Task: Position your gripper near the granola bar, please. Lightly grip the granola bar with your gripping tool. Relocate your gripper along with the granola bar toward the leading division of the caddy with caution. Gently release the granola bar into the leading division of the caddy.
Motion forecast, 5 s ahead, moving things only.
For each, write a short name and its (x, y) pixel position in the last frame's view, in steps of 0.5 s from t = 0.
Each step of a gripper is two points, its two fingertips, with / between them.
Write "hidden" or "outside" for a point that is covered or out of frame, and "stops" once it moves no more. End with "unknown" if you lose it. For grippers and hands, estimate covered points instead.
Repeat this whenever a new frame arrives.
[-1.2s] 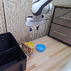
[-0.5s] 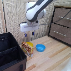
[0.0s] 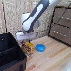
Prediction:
granola bar box: (28, 49) (28, 49) (27, 50) (27, 48) (28, 42) (29, 34) (28, 30) (27, 28) (26, 28) (24, 29) (21, 33)
gripper: (29, 42)/(23, 43) (28, 46)/(22, 48) (28, 47)/(23, 48) (26, 46)/(25, 47) (27, 38)/(26, 39) (29, 31)/(27, 31) (29, 25)/(27, 25) (30, 23)/(27, 23) (29, 26)/(27, 25) (29, 24)/(27, 24) (27, 27)/(24, 27)

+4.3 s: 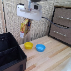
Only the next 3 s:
granola bar box: (26, 28) (22, 31) (19, 35) (16, 38) (13, 43) (9, 48) (7, 51)
gripper: (29, 25)/(27, 24) (28, 26)/(26, 25) (25, 30)/(23, 29) (21, 34)/(19, 34) (16, 39)/(14, 39) (12, 45)/(11, 44) (10, 50)/(9, 49)

